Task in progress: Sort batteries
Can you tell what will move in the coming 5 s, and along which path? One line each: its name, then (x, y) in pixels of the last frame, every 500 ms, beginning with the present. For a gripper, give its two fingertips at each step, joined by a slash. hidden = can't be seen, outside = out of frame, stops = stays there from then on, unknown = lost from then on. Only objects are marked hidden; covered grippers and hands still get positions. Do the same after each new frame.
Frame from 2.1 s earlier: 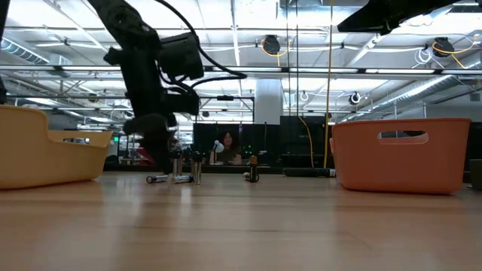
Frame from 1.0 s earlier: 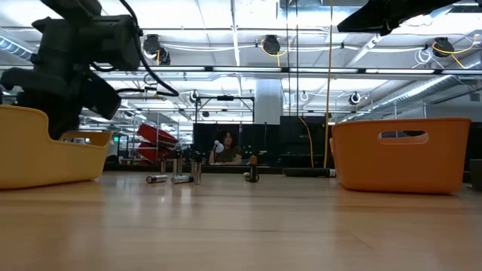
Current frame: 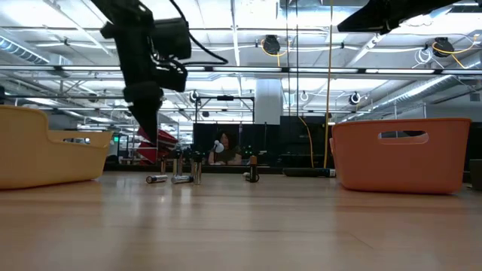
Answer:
yellow plastic bin: (47, 148) (47, 148) (47, 148) (47, 148) (47, 148) (48, 148) (52, 148) (56, 149) (60, 149) (64, 149) (65, 149)
silver and black battery: (163, 166) (164, 166) (165, 166) (163, 156) (122, 133) (63, 120) hidden hidden hidden hidden hidden
robot's left gripper: (155, 139)/(154, 141) (158, 158)/(158, 162) (161, 163)/(162, 167) (167, 167)/(167, 167) (139, 111)/(139, 109) (53, 154)/(52, 154) (67, 171)/(63, 174) (98, 167)/(94, 174) (129, 161)/(126, 169) (154, 116)/(155, 117) (175, 127)/(177, 127)
robot's right gripper: (338, 27)/(339, 28) (339, 31)/(340, 32) (340, 32)/(340, 34) (340, 32)/(340, 34) (338, 24)/(339, 25) (337, 18)/(338, 19) stops

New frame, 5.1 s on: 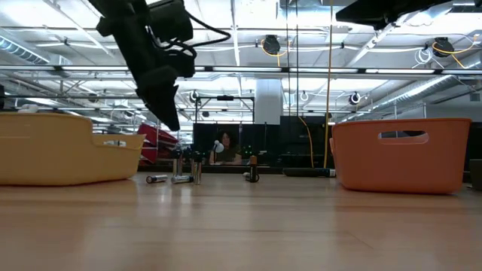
yellow plastic bin: (65, 149) (65, 149) (81, 148) (66, 148) (62, 148) (58, 148) (53, 148) stops
silver and black battery: (175, 166) (175, 166) (175, 166) (175, 166) (175, 166) (175, 166) (175, 166) (175, 166) (172, 165) (146, 110) (74, 108)
robot's left gripper: (175, 130)/(178, 130) (171, 161)/(174, 165) (174, 172)/(177, 177) (158, 174)/(157, 179) (140, 172)/(133, 177) (161, 161)/(159, 165) (177, 163)/(177, 164) (182, 162)/(184, 164) (178, 164)/(178, 165) (148, 106)/(149, 105) (81, 107)/(79, 105)

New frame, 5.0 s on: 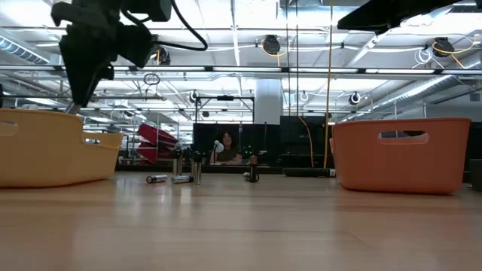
silver and black battery: (178, 166) (178, 166) (178, 166) (178, 166) (178, 166) (178, 166) (177, 164) (176, 152) hidden hidden hidden
robot's left gripper: (81, 107)/(79, 105) (73, 143)/(71, 142) (42, 157)/(39, 156) (107, 120)/(106, 117) (158, 150)/(155, 150) (179, 159)/(177, 160) (185, 163)/(184, 163) (175, 161)/(175, 161) (94, 117)/(93, 115) (119, 122)/(118, 119) (181, 146)/(178, 148)

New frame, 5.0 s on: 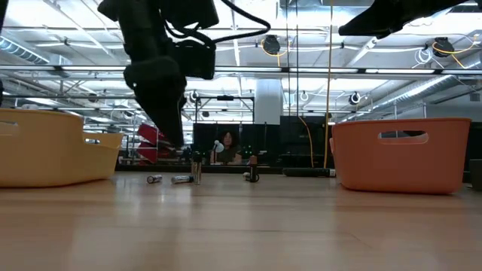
silver and black battery: (197, 169) (197, 169) (197, 169) (176, 143) (144, 118) (71, 99) hidden hidden hidden hidden hidden
robot's left gripper: (181, 146)/(178, 148) (193, 156)/(193, 160) (200, 169)/(201, 174) (199, 182)/(199, 183) (116, 113)/(115, 110) (74, 101)/(73, 99) (41, 172)/(39, 172) (49, 184)/(45, 183) (59, 183)/(51, 184) (48, 179)/(32, 180) (83, 132)/(72, 129)
robot's right gripper: (340, 30)/(340, 32) (340, 29)/(340, 31) (340, 29)/(340, 31) (340, 29)/(340, 31) (341, 32)/(340, 33) (341, 31)/(340, 33) (341, 31)/(340, 34) (338, 25)/(338, 28) (335, 31)/(335, 34) (307, 33)/(307, 36) (279, 50)/(280, 53)

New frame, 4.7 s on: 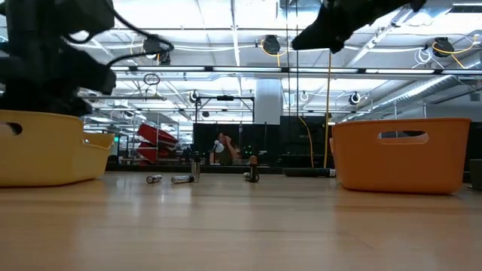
silver and black battery: (194, 166) (194, 166) (194, 166) (194, 166) (194, 166) (196, 166) (199, 166) (200, 154) (185, 121) (137, 99) (99, 111)
robot's left gripper: (57, 162)/(43, 163) (99, 120)/(91, 118) (159, 95)/(156, 98) (186, 128)/(187, 127) (190, 144)/(193, 143) (199, 155)/(201, 155) (204, 166)/(206, 167) (205, 167)/(206, 167) (194, 107)/(196, 107) (145, 98)/(146, 97) (106, 114)/(107, 113)
robot's right gripper: (293, 42)/(293, 45) (276, 60)/(277, 63) (275, 87)/(275, 87) (268, 72)/(268, 74) (266, 86)/(267, 87) (267, 90)/(268, 90) (268, 92)/(269, 93) stops

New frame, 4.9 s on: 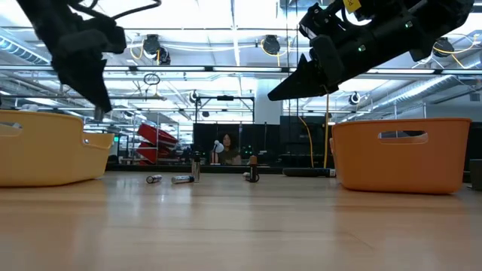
silver and black battery: (194, 168) (194, 168) (194, 168) (194, 168) (194, 168) (194, 168) (195, 168) (197, 132) (140, 100) (91, 124) (84, 133)
robot's left gripper: (110, 111)/(111, 110) (88, 141)/(91, 141) (75, 155)/(85, 157) (123, 119)/(129, 117) (162, 138)/(167, 136) (183, 159)/(187, 158) (199, 171)/(203, 171) (207, 143)/(208, 143) (143, 102)/(144, 102) (92, 128)/(95, 128) (90, 125)/(100, 123)
robot's right gripper: (269, 95)/(270, 95) (268, 95)/(270, 95) (268, 94)/(269, 94) (268, 94)/(269, 94) (268, 92)/(269, 93) (268, 91)/(269, 92) (268, 91)/(269, 92) (270, 95)/(271, 96) (265, 94)/(266, 94) (258, 86)/(259, 87) (265, 102)/(266, 103)

